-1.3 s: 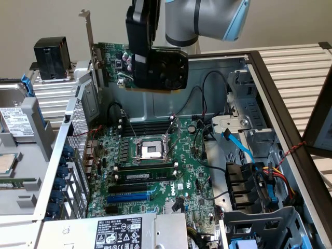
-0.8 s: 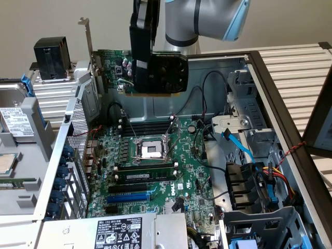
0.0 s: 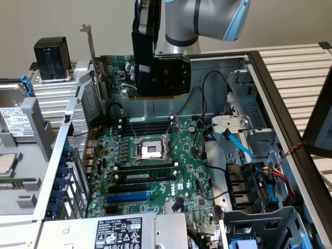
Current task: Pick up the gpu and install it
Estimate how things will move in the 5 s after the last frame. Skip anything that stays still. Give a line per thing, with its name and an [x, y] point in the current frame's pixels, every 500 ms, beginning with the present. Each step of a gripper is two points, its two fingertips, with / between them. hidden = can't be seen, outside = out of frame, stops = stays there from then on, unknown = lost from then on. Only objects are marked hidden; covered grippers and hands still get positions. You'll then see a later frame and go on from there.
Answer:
green and black graphics card: [141, 76] [140, 81] [138, 86] [137, 91] [137, 98] [138, 104] [138, 112] [138, 118] [137, 125] [135, 130] [134, 135]
black robot gripper: [145, 95]/[146, 88] [143, 100]/[144, 93] [142, 105]/[142, 98] [140, 110]/[141, 103] [140, 115]/[140, 108] [140, 121]/[141, 114] [141, 128]/[142, 121] [141, 134]/[141, 127] [140, 141]/[140, 133] [139, 146]/[139, 139] [137, 150]/[138, 143]

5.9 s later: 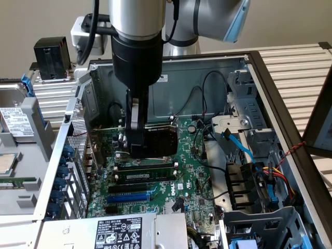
green and black graphics card: [133, 143] [133, 147] [131, 150] [128, 152] [125, 155] [124, 158] [123, 162] [123, 165] stops
black robot gripper: [137, 158]/[137, 151] [136, 161]/[137, 154] [135, 164]/[136, 157] [131, 165]/[132, 159] [128, 168]/[129, 161] [127, 171]/[128, 164] [126, 174]/[127, 168] [126, 177]/[127, 170] [125, 179]/[126, 172] stops

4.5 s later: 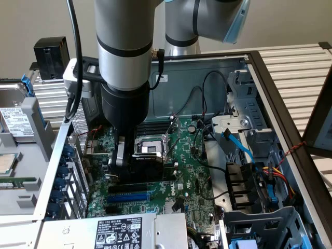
green and black graphics card: [122, 168] [122, 168] [122, 168] [121, 168] [121, 169] [121, 171] [120, 172] [120, 173] [120, 175] [119, 176] [119, 178]
black robot gripper: [124, 179]/[125, 173] [124, 179]/[125, 173] [124, 180]/[125, 173] [124, 180]/[125, 173] [124, 181]/[125, 174] [123, 182]/[124, 176] [123, 183]/[124, 177] [123, 185]/[123, 178] [122, 186]/[123, 180] stops

